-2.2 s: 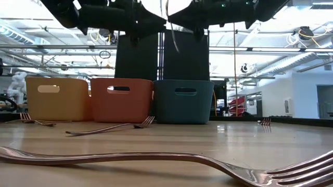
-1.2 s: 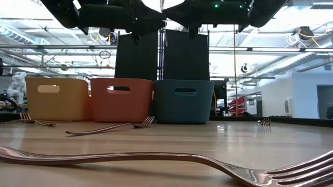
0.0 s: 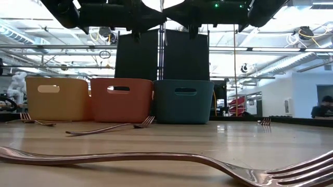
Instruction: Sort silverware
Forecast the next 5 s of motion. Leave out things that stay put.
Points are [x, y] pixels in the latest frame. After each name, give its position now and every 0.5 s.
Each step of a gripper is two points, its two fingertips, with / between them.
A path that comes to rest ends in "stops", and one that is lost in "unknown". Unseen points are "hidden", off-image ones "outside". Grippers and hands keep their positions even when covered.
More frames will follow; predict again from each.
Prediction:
copper spoon: [164, 20] [163, 22] [143, 41] [134, 69] hidden hidden hidden hidden hidden hidden hidden
robot's left gripper: [166, 18]/[166, 15] [166, 18]/[166, 18] [145, 37]/[145, 37] [132, 75]/[132, 75] [130, 80]/[133, 77] [134, 61]/[137, 55] [133, 40]/[134, 33] [134, 59]/[135, 52] [84, 94]/[83, 92] [42, 100]/[38, 101] [34, 107]/[32, 110]
robot's right gripper: [164, 12]/[164, 12] [164, 11]/[164, 14] [177, 23]/[178, 30] [176, 32]/[177, 38] [179, 38]/[179, 44] [179, 38]/[179, 44] [179, 38]/[179, 44] [182, 43]/[182, 48] [196, 54]/[194, 59] [199, 49]/[195, 54] [199, 49]/[194, 54]

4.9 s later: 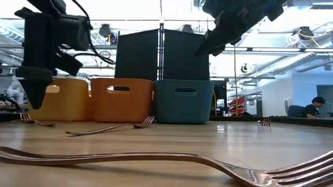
copper fork: [37, 121] [37, 121] [37, 121] [32, 117] [39, 109] [53, 108] [64, 114] [76, 120] [78, 123] [87, 113] [116, 86]
copper fork: [35, 121] [35, 121] [35, 121] [31, 121] [27, 121] [26, 121] stops
yellow plastic bin: [60, 99] [63, 100] [67, 101] stops
robot's left gripper: [38, 107]/[37, 109] [29, 115]/[25, 119] [23, 121]/[18, 124] [14, 122]/[13, 122] [34, 109]/[34, 109] [47, 100]/[47, 100] [87, 83]/[87, 83] [86, 108]/[79, 109] [82, 125]/[73, 127] [75, 129]/[74, 129] [95, 101]/[95, 101]
robot's right gripper: [199, 49]/[194, 54] [199, 49]/[194, 54] [199, 49]/[194, 54] [199, 49]/[194, 54] [199, 49]/[194, 54] [199, 49]/[195, 54] [199, 49]/[194, 54] [200, 50]/[195, 55] [200, 50]/[195, 55] [202, 53]/[197, 58] [205, 53]/[202, 57]

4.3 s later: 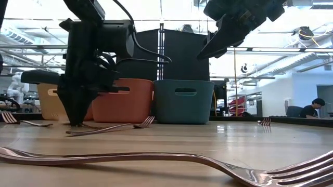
copper fork: [75, 123] [104, 97] [133, 71] [156, 50] hidden hidden hidden hidden hidden hidden hidden
robot's left gripper: [76, 129]/[73, 130] [85, 116]/[85, 116] [127, 70]/[127, 70] [158, 53]/[158, 53] [178, 73]/[178, 73] [181, 77]/[179, 79] [177, 57]/[174, 61] [122, 47]/[122, 48] [109, 80]/[109, 80] [108, 86]/[108, 86] [107, 91]/[107, 91]
robot's right gripper: [202, 53]/[197, 58] [204, 55]/[199, 60] [213, 48]/[211, 51] [216, 47]/[215, 50] [216, 56]/[217, 58] [215, 55]/[215, 56] [215, 56]/[215, 56] [209, 48]/[209, 49] [208, 44]/[209, 46] stops

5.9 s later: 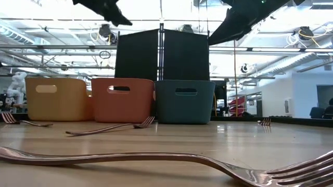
copper fork: hidden hidden hidden hidden hidden hidden [311, 101] [291, 63] [278, 20] [276, 8] [273, 7]
robot's left gripper: [131, 25]/[131, 25] [145, 20]/[145, 20] [211, 4]/[211, 4] [288, 20]/[288, 20] [291, 68]/[295, 66] [285, 78]/[290, 76] [282, 37]/[284, 29] [276, 15]/[277, 2] [275, 4]/outside outside [261, 4]/outside
robot's right gripper: [208, 41]/[208, 43] [229, 64]/[231, 67] [276, 82]/[280, 85] outside outside outside outside [259, 50]/[259, 50] [238, 2]/[238, 2] outside outside

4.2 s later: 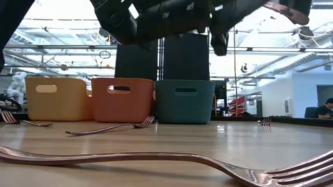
copper fork: [278, 8] [275, 7] [272, 6] [263, 10] [232, 35] [201, 59] [176, 79] hidden hidden hidden hidden
robot's left gripper: outside [260, 7]/outside [261, 2]/outside outside outside [205, 40]/[205, 40] [178, 84]/[178, 84] [175, 86]/[177, 84] [172, 52]/[174, 50] [137, 26]/[138, 23] [124, 24]/[123, 20]
robot's right gripper: [239, 1]/[239, 1] outside outside outside outside/[239, 1] outside/[246, 9] [244, 4]/[248, 16] [245, 6]/[249, 17] [245, 7]/[249, 18] [255, 45]/[263, 50] [256, 82]/[269, 81]

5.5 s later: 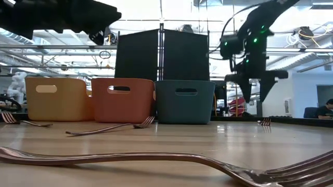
copper fork: [264, 122] [261, 122] [257, 111] [229, 69] [198, 29] [157, 28] [130, 36] [122, 36] [122, 40] [122, 45] [137, 47]
robot's left gripper: [120, 14]/[117, 10] [118, 11]/[114, 6] [116, 9]/[113, 4] [120, 23]/[117, 18] [136, 34]/[137, 28] [131, 56]/[134, 49] [132, 49]/[135, 41] [129, 47]/[131, 39] [127, 49]/[130, 41] [127, 46]/[127, 46] [139, 51]/[139, 51]
robot's right gripper: [249, 102]/[262, 101] [255, 128]/[268, 128] [259, 119]/[259, 119] [221, 68]/[221, 68] [202, 29]/[202, 29] [174, 42]/[174, 41] [156, 51]/[156, 51] [150, 53]/[150, 53] [146, 54]/[146, 54] [145, 54]/[145, 53] [153, 41]/[150, 36]

